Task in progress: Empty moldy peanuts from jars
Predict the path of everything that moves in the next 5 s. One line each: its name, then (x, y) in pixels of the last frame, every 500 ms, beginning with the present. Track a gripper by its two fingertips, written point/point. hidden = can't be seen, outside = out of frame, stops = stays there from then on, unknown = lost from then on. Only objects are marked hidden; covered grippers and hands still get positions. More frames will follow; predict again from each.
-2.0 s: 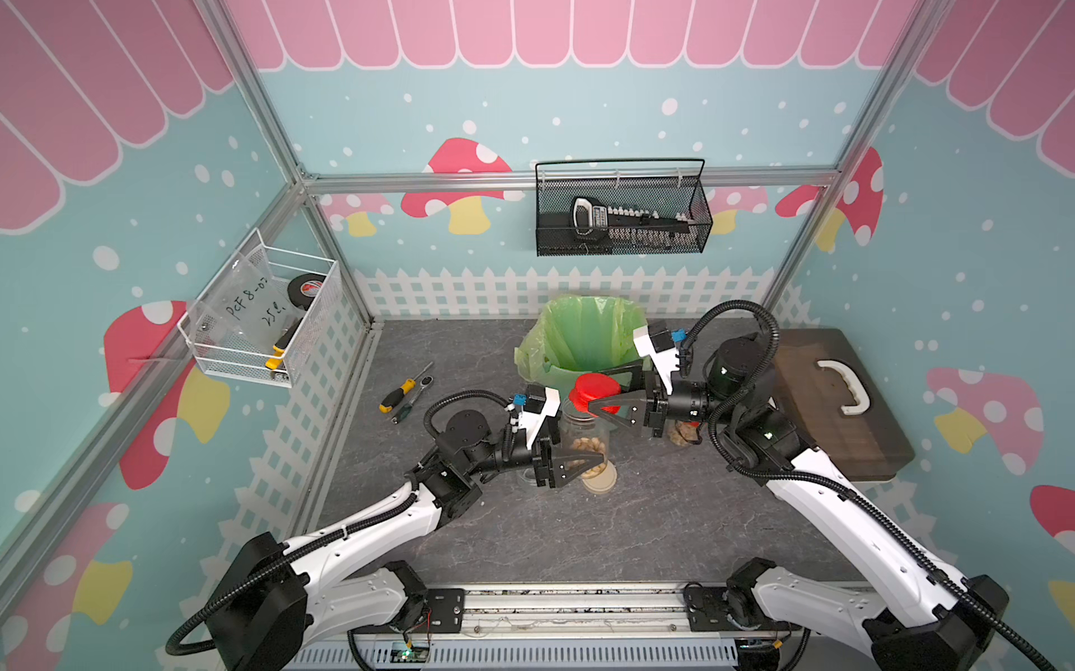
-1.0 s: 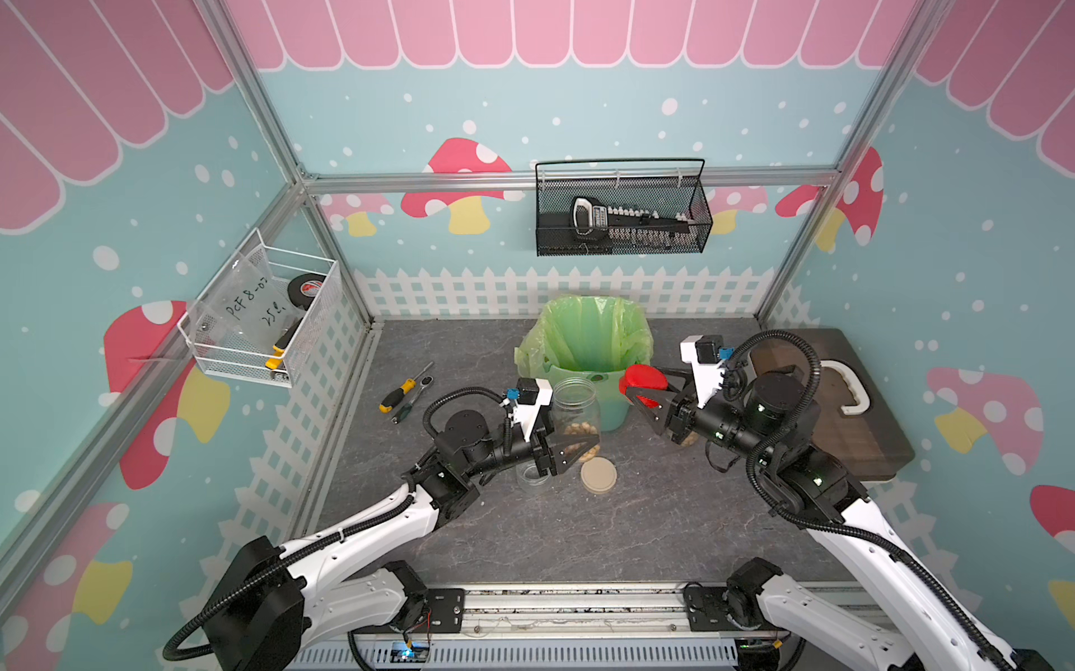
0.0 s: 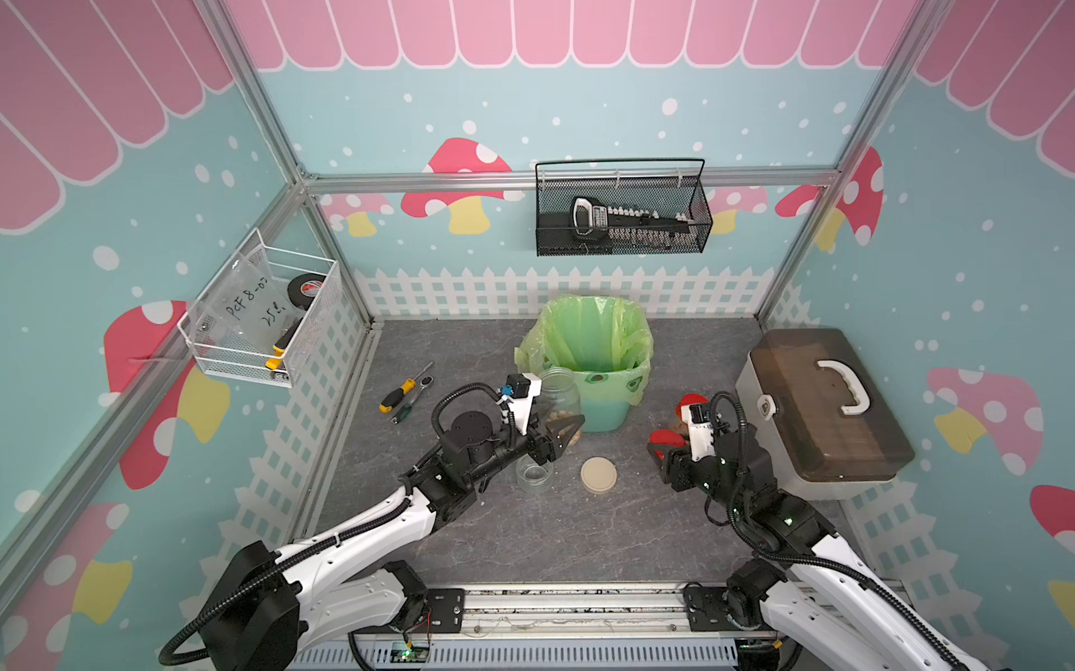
red jar lid: (667, 445) (665, 463) (663, 476) (660, 483) stops
clear plastic peanut jar: (559, 411) (558, 411) (558, 411) (558, 412) (564, 417) (578, 433) (581, 441) (583, 443) (586, 438) (593, 424) (595, 423)
robot's left gripper: (558, 400)/(581, 418) (556, 398)/(579, 416) (556, 398)/(579, 416) (554, 398)/(578, 416) (566, 407)/(586, 428) (585, 425)/(596, 453) (591, 433)/(597, 463) stops
robot's right gripper: (649, 444)/(674, 439) (649, 463)/(674, 462) (649, 472)/(674, 472) (645, 476)/(675, 477) (622, 436)/(651, 425) (606, 441)/(609, 408) (592, 447)/(584, 415) (581, 450)/(575, 424) (585, 444)/(582, 417) (591, 432)/(589, 404) (588, 442)/(585, 405)

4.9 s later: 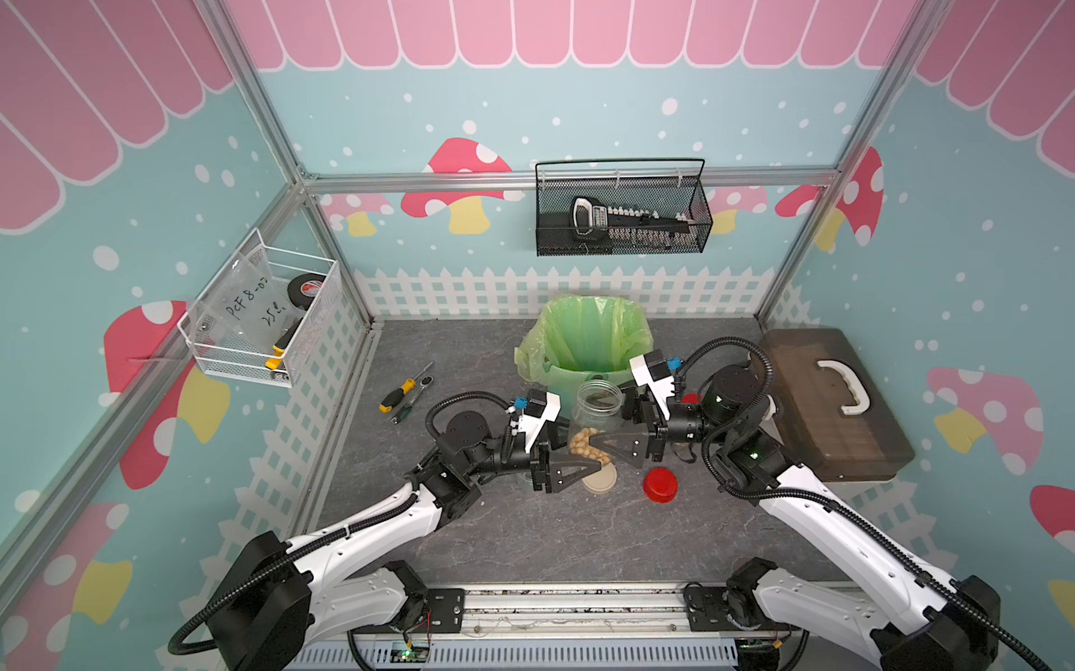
clear plastic peanut jar: (595, 423) (595, 422) (595, 419) (615, 399) (632, 348) (634, 335) (634, 326) (628, 328) stops
robot's left gripper: (593, 433)/(598, 464) (593, 433)/(598, 463) (591, 427)/(599, 464) (584, 419)/(593, 463) (541, 399)/(565, 435) (502, 390)/(536, 414) (495, 389)/(529, 411) stops
robot's right gripper: (590, 438)/(587, 404) (577, 444)/(575, 408) (574, 439)/(575, 411) (596, 407)/(613, 383) (615, 346)/(646, 325) (627, 328)/(651, 300) (627, 331)/(634, 300) (625, 331)/(625, 301) (626, 334)/(618, 305) stops

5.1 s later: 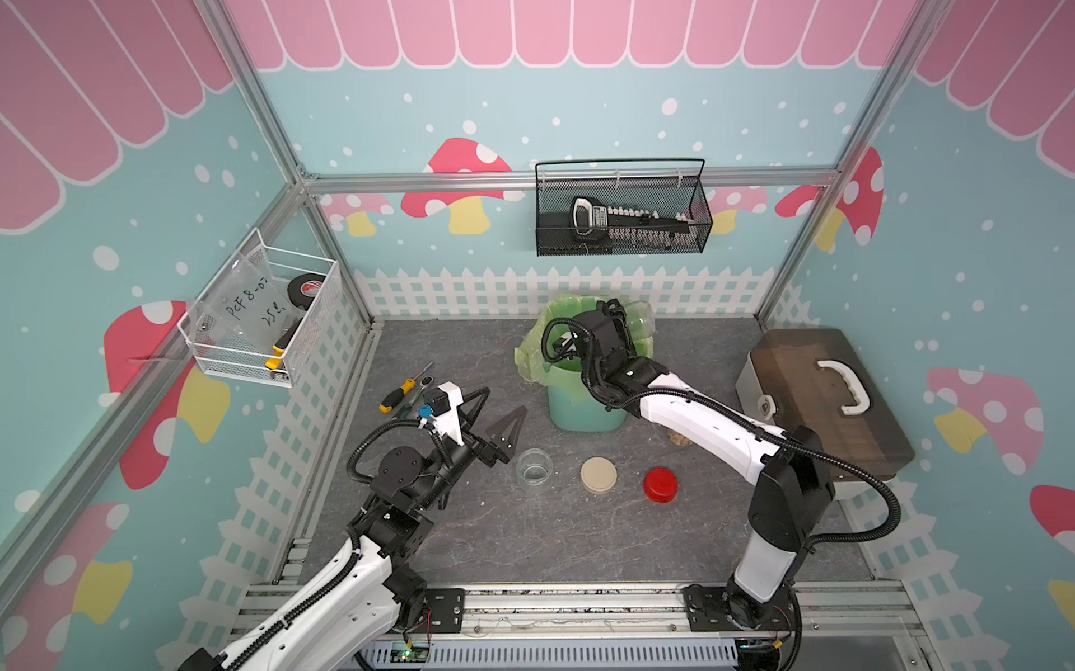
robot's left gripper: (489, 390)/(524, 409) (489, 390)/(523, 409) (489, 390)/(524, 409) (490, 390)/(525, 409) (491, 389)/(525, 408) (486, 388)/(521, 406) (467, 389)/(506, 397) (458, 391)/(497, 396) stops
robot's right gripper: (624, 332)/(616, 303) (624, 328)/(620, 298) (627, 333)/(639, 300) (628, 333)/(650, 301) (628, 337)/(636, 305) (633, 330)/(637, 298) (636, 329)/(637, 297) (633, 330)/(629, 299) stops

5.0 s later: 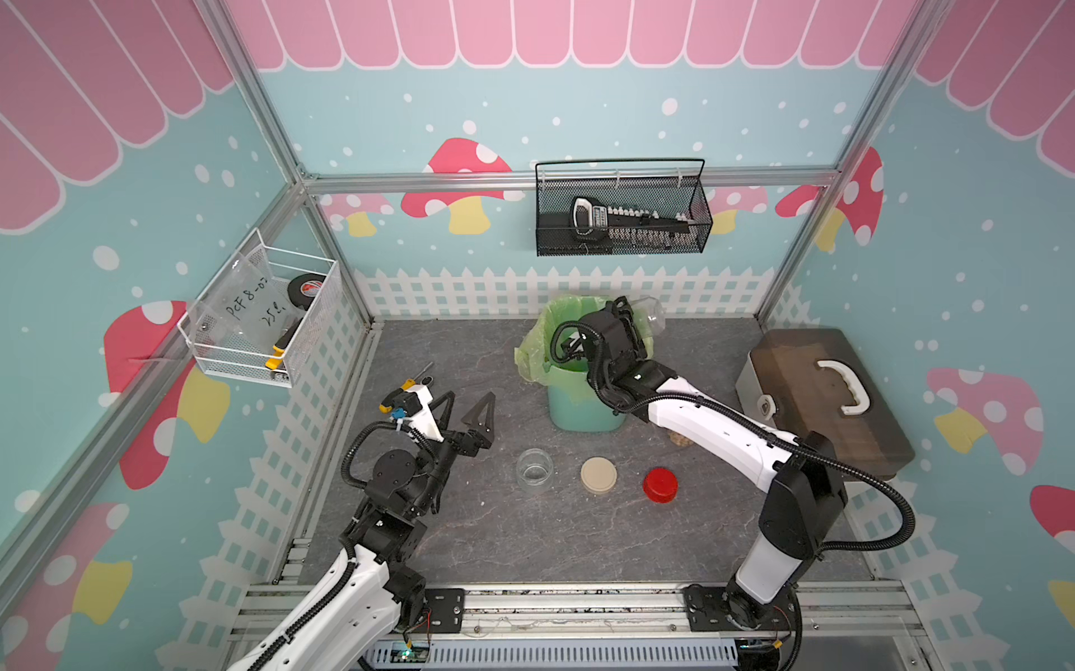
clear plastic peanut jar: (633, 325) (635, 325) (636, 325) (634, 328) (644, 318) (627, 354) (644, 320) (633, 308) (637, 312) (631, 314) (619, 322)
robot's left gripper: (454, 393)/(492, 396) (449, 393)/(487, 395) (450, 393)/(486, 395) (449, 393)/(485, 394) (450, 393)/(486, 393) (473, 387)/(505, 399) stops
robot's right gripper: (634, 330)/(624, 301) (634, 329)/(627, 299) (638, 330)/(632, 300) (632, 332)/(630, 301) (630, 318)/(657, 285) (604, 372)/(622, 346) (625, 336)/(654, 314) (624, 324)/(645, 293) (636, 324)/(630, 293) (636, 315)/(625, 285) (629, 322)/(637, 288)

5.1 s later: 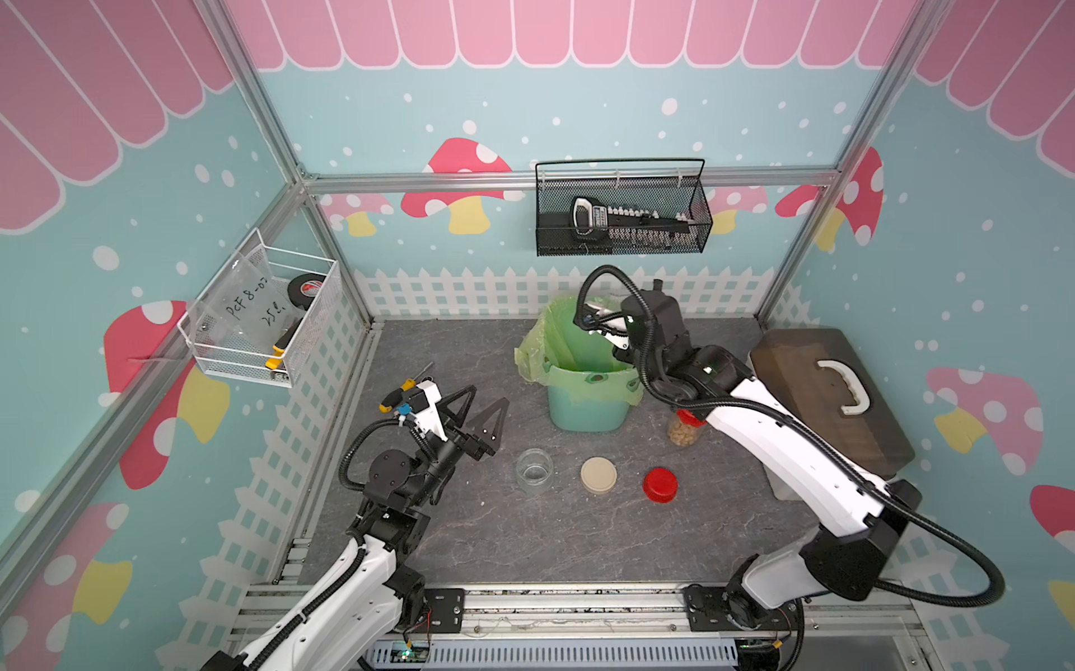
clear plastic peanut jar: (616, 324) (603, 369) (600, 390) (588, 405) (573, 416) (567, 418) (558, 414) (516, 394) (516, 408) (516, 423) (522, 433)
robot's left gripper: (475, 388)/(506, 401) (494, 389)/(519, 405) (546, 396)/(563, 428) (563, 407)/(578, 444) (574, 414)/(585, 447) (582, 422)/(589, 449) (574, 415)/(586, 441) (518, 394)/(545, 409) (479, 429)/(509, 435) (513, 422)/(539, 439) (526, 436)/(547, 456)
robot's right gripper: (628, 329)/(643, 295) (582, 380)/(605, 351) (578, 398)/(583, 378) (573, 419)/(568, 397) (560, 432)/(555, 410) (556, 435)/(551, 412) (559, 434)/(560, 400) (601, 403)/(636, 368) (612, 396)/(652, 365) (572, 436)/(575, 395) (546, 453)/(536, 413)

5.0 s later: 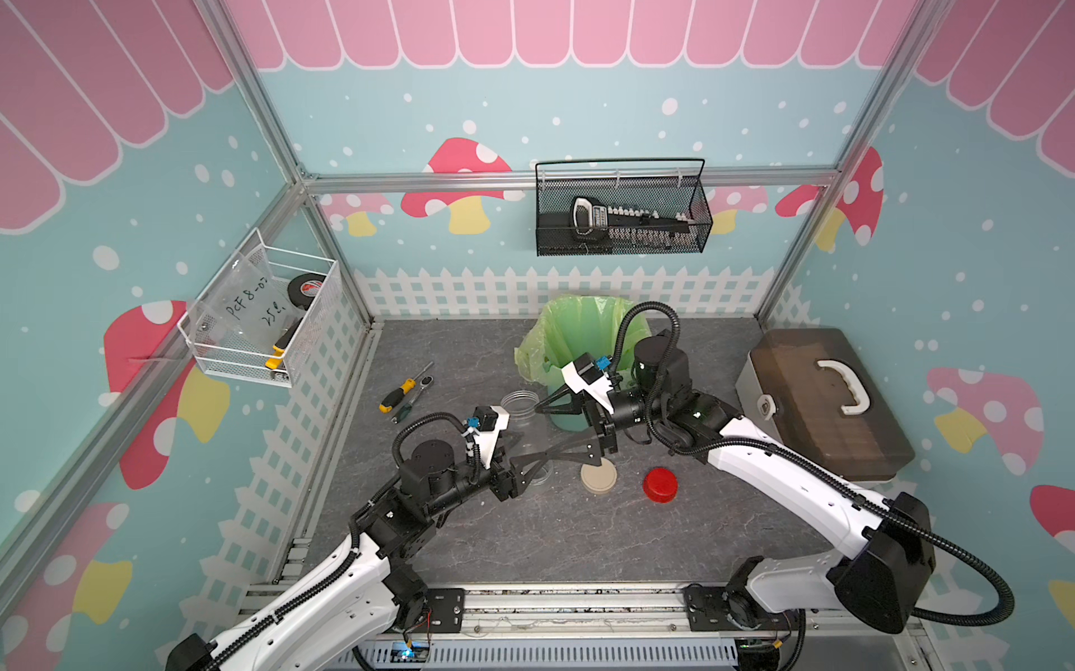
clear plastic peanut jar: (522, 433) (527, 436) (531, 440) (535, 443) (538, 440) (569, 416) (630, 381) (683, 360) (706, 357) (674, 383) (669, 381)
robot's left gripper: (526, 436)/(547, 456) (529, 442)/(548, 464) (535, 447)/(552, 473) (540, 447)/(556, 475) (539, 444)/(558, 479) (535, 440)/(558, 479) (515, 432)/(547, 464) (508, 420)/(544, 445) (482, 379)/(527, 382) (470, 387)/(515, 393) (478, 389)/(522, 397)
robot's right gripper: (546, 453)/(536, 413) (552, 446)/(554, 398) (542, 450)/(540, 414) (538, 463)/(528, 426) (535, 463)/(526, 433) (554, 431)/(555, 403) (621, 375)/(647, 355) (677, 354)/(713, 348) (700, 348)/(735, 351) (695, 354)/(726, 359) (682, 340)/(707, 346)

